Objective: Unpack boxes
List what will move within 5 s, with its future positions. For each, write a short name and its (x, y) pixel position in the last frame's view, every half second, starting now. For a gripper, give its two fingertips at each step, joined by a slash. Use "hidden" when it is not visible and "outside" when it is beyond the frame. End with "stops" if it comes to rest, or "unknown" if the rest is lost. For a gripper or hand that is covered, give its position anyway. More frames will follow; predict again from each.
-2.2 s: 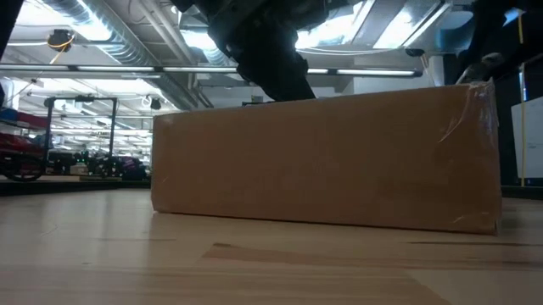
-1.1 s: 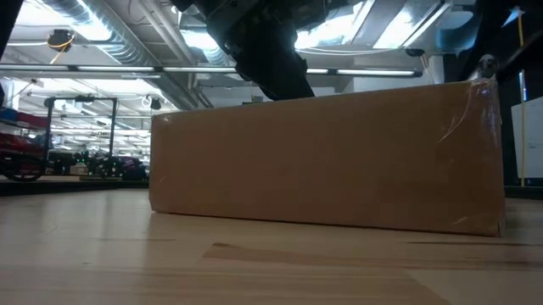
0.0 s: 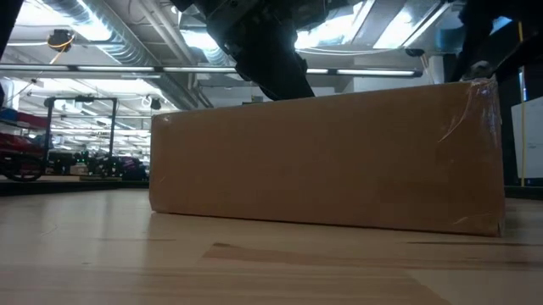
brown cardboard box: (330, 159) (330, 159) (330, 159) (330, 159) (328, 159) (326, 159) (326, 158) (326, 158) (326, 158) (322, 158) (310, 158)
gray utility knife: (477, 75) (482, 76) (484, 76) (485, 75) (481, 75) (476, 75) (475, 75) (475, 76) (474, 77) (468, 79) (459, 80)
right gripper: (451, 82)/(486, 84) (458, 83)/(490, 85) (461, 83)/(492, 86) (462, 82)/(493, 86) (456, 82)/(490, 84) (450, 81)/(486, 83) (450, 82)/(486, 83) (453, 82)/(486, 84) (454, 83)/(485, 84) (445, 86)/(478, 86) (434, 88)/(468, 87)

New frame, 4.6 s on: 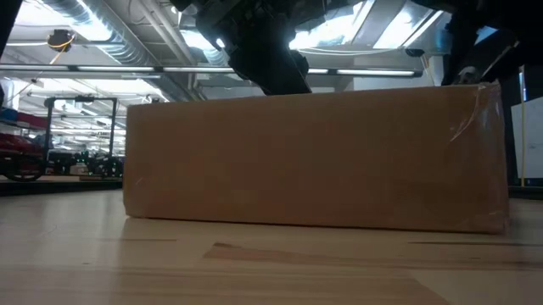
brown cardboard box: (319, 158) (306, 158) (296, 157) (290, 157) (289, 157) (287, 157) (293, 156) stops
gray utility knife: (465, 80) (456, 80) (479, 86) (487, 61) (486, 23) (498, 38) (496, 49) (496, 49) (499, 52) (504, 58) (505, 57)
left gripper: (300, 119)/(316, 116) (300, 117)/(316, 114) (300, 114)/(318, 111) (300, 113)/(319, 109) (300, 112)/(320, 109) (301, 112)/(322, 108) (307, 110)/(328, 107) stops
right gripper: (442, 86)/(475, 86) (431, 88)/(465, 87) (453, 93)/(479, 91) (463, 67)/(481, 72) (455, 31)/(479, 48) (453, 56)/(490, 69) (447, 73)/(480, 85) (436, 81)/(472, 89) (434, 90)/(470, 94) (439, 97)/(474, 100) (443, 96)/(477, 99)

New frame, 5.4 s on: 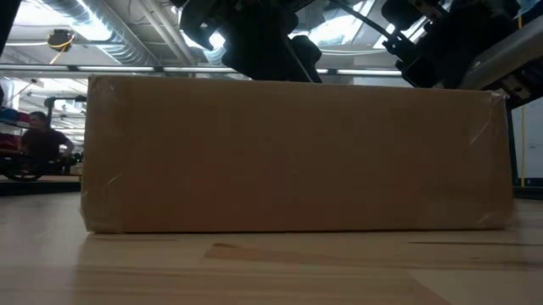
brown cardboard box: (297, 156) (299, 156) (302, 155) (302, 155) (303, 155) (303, 155) (297, 156) (289, 155) (260, 152) (299, 150) (389, 150)
gray utility knife: (507, 55) (513, 53) (516, 52) (521, 55) (535, 53) (539, 124) (512, 161) (501, 165) (486, 173) (477, 155) (489, 91)
left gripper: (311, 110)/(331, 107) (312, 109)/(332, 106) (312, 108)/(332, 104) (313, 99)/(331, 95) (318, 79)/(328, 70) (250, 111)/(265, 108) (221, 119)/(238, 117) (204, 120)/(223, 118) (183, 121)/(221, 123) (174, 113)/(216, 125) (204, 106)/(233, 107)
right gripper: (448, 93)/(480, 98) (464, 82)/(492, 94) (486, 71)/(508, 84) (514, 65)/(526, 68) (541, 64)/(541, 53) (541, 138)/(541, 124) (534, 184)/(541, 169) (499, 184)/(510, 170) (459, 184)/(483, 172) (438, 162)/(468, 153) (441, 106)/(479, 100)

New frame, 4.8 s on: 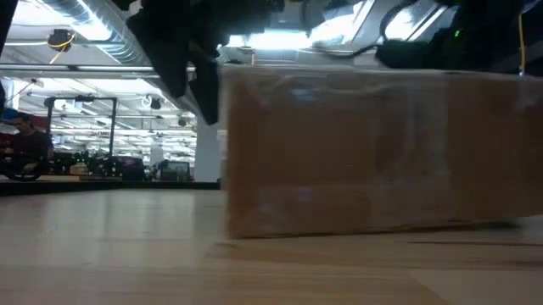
brown cardboard box: (386, 151) (395, 150) (398, 150) (399, 150) (402, 152) stops
gray utility knife: (475, 121) (509, 47) hidden (478, 3) (472, 18) (467, 33) (468, 34) (468, 35) stops
left gripper: (178, 98)/(211, 125) (243, 117)/(266, 81) (268, 91)/(293, 82) (281, 105)/(302, 96) (284, 111)/(303, 103) (286, 118)/(305, 109) stops
right gripper: (441, 130)/(471, 123) (441, 71)/(492, 66) outside outside outside (451, 39)/(485, 41) (456, 38)/(489, 42) (461, 38)/(492, 43) (467, 37)/(495, 44) (472, 30)/(500, 39) (476, 33)/(503, 40)

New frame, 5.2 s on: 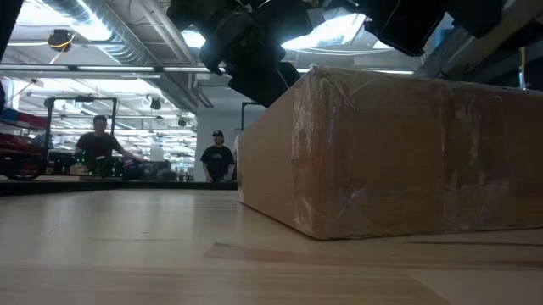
gray utility knife: (473, 36) (482, 35) (494, 29) (500, 15) (506, 5) (515, 15) (512, 21) (507, 28) (503, 27) (507, 32) (508, 48)
right gripper: (477, 36)/(504, 43) (484, 31)/(514, 39) (493, 12)/(527, 23) (495, 0)/(533, 8) (490, 0)/(531, 0) outside outside outside (532, 17)/(541, 30) (537, 22)/(541, 36) (534, 34)/(541, 48)

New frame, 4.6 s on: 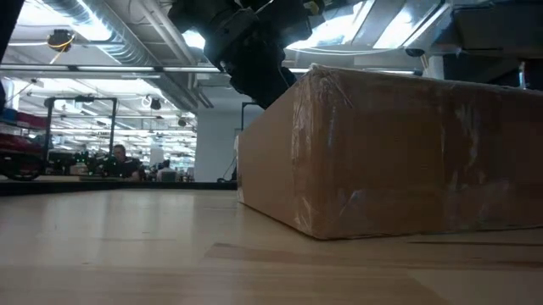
gray utility knife: (507, 31) (508, 52) (507, 53) (510, 56) (512, 60) (514, 63) (519, 59) (512, 60) (506, 60) (502, 58) (500, 53)
right gripper: (537, 22)/(541, 36) (534, 37)/(541, 52) (533, 37)/(541, 52) (536, 42)/(541, 56) (540, 46)/(541, 60) (541, 50)/(541, 64) (539, 47)/(541, 61) (528, 48)/(541, 62) (519, 48)/(541, 62) (515, 44)/(541, 59) (513, 38)/(541, 54)

